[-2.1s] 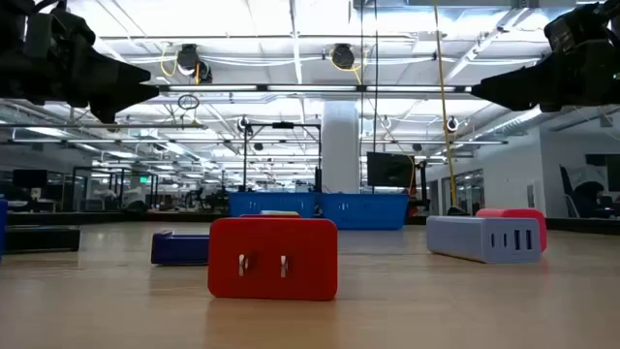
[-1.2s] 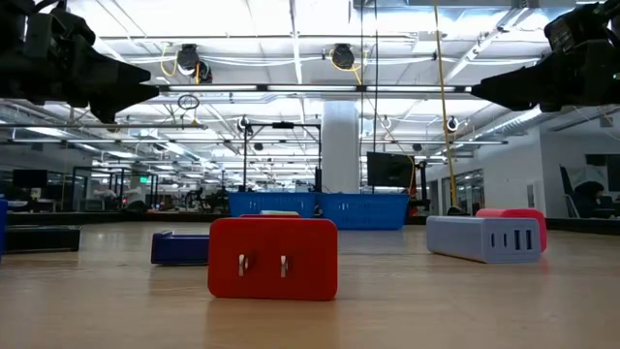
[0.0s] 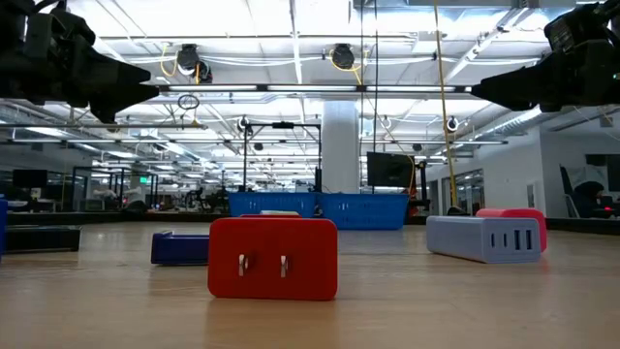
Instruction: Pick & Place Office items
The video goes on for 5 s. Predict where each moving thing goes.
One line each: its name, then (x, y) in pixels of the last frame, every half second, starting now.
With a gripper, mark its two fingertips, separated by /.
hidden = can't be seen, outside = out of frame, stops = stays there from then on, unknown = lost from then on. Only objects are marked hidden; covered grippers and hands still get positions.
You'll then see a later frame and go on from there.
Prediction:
robot's right gripper: (482, 117)/(472, 119) (482, 117)/(472, 119) (482, 117)/(472, 119) (482, 117)/(472, 119) (482, 117)/(472, 119) (482, 117)/(472, 119) (482, 117)/(472, 119) (482, 117)/(472, 119) (482, 117)/(472, 119) (480, 95)/(473, 120) outside/(502, 17)

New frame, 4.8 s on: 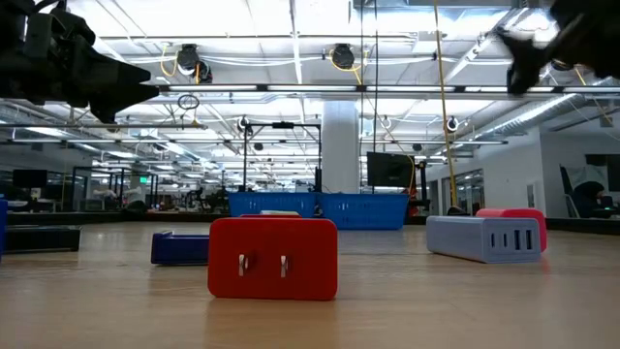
white plug charger: hidden hidden hidden hidden hidden hidden hidden (556, 79) (455, 51) (397, 52) (387, 57)
robot's right gripper: (528, 0)/(493, 40) outside/(491, 18) outside/(530, 144) outside outside outside outside (552, 78)/(515, 93) (439, 56)/(428, 67) (378, 59)/(374, 70) (377, 59)/(374, 71)

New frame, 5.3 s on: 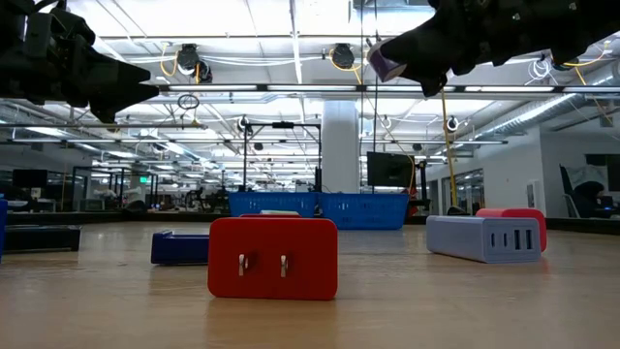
white plug charger: (387, 59) (383, 69) (382, 116) (382, 163) (382, 183) hidden hidden hidden hidden hidden hidden
robot's right gripper: (377, 59)/(374, 71) (369, 75)/(369, 85) (363, 147)/(369, 151) (370, 182)/(378, 183) (372, 186)/(380, 187) (369, 182)/(380, 185) (351, 110)/(356, 120) (434, 107)/(415, 120) (511, 232)/(468, 217) (521, 249)/(477, 234) (511, 245)/(482, 235)

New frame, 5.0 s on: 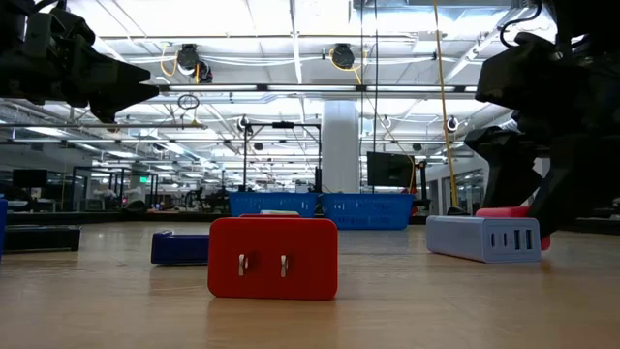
pinkish-red charger: (513, 229) (484, 157) (437, 120) (405, 110) (435, 27) hidden hidden hidden hidden (423, 1) (398, 53)
robot's right gripper: (511, 245)/(482, 235) (478, 149)/(459, 156) (424, 121)/(419, 130) (396, 118)/(396, 127) outside/(410, 21) outside outside outside outside outside (384, 62)/(384, 80)

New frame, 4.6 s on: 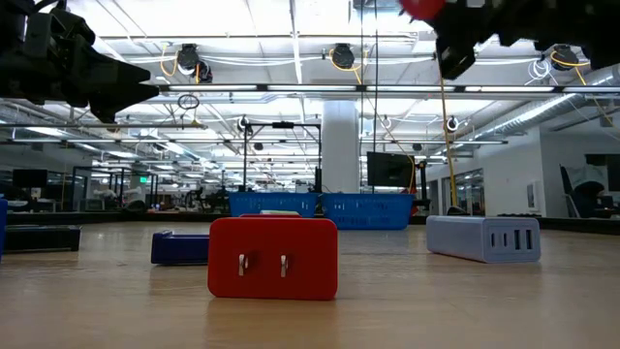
pinkish-red charger: (423, 1) (391, 66) (374, 103) (363, 163) (374, 176) (384, 187) (384, 187) (384, 187) (384, 187) (384, 187) hidden
robot's right gripper: outside/(400, 19) (381, 66)/(382, 83) (361, 109)/(370, 119) (358, 173)/(369, 177) (371, 190)/(382, 193) (377, 193)/(389, 194) stops

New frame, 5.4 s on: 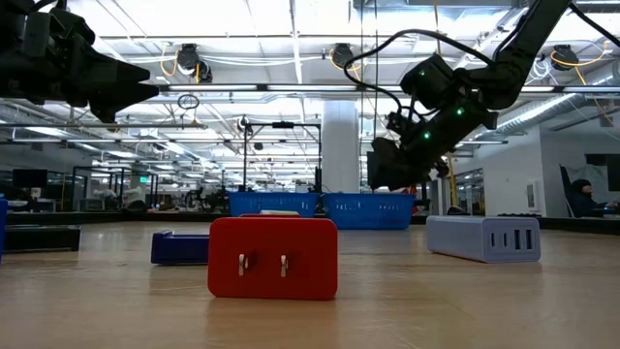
grey multi-port USB charger: (483, 239) (483, 239) (483, 239) (483, 239) (483, 239) (483, 239) (481, 238) (476, 222) (467, 200) (456, 178) (432, 84)
robot's right gripper: (373, 191)/(389, 193) (331, 144)/(339, 156) outside/(344, 42) outside outside/(365, 28) (460, 190)/(412, 173) (484, 245)/(433, 228) (493, 278)/(444, 257) (481, 274)/(437, 255) (460, 211)/(424, 207) (424, 99)/(403, 120)

